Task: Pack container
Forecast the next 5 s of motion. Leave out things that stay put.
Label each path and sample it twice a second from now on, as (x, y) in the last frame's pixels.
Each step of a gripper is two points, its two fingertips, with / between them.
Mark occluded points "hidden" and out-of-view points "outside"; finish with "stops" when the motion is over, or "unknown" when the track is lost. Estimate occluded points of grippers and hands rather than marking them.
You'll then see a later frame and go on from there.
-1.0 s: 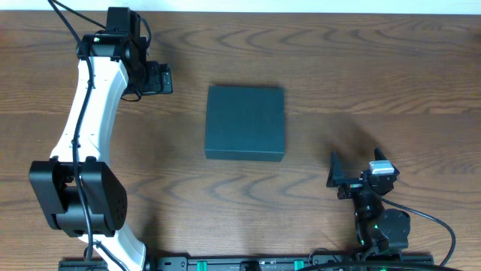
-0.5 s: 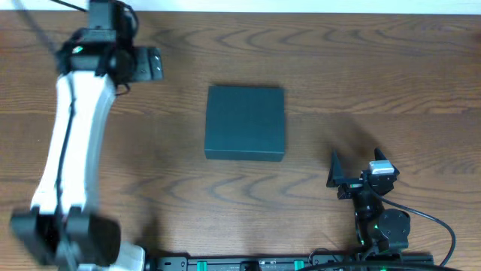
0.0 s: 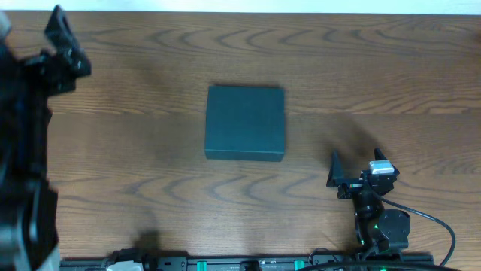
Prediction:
robot's left gripper: outside/(56, 13) (20, 103)/(81, 87) (76, 143)/(120, 131) (94, 149)/(134, 140) (99, 152)/(137, 143) (100, 152)/(139, 144) (113, 154)/(154, 151) stops

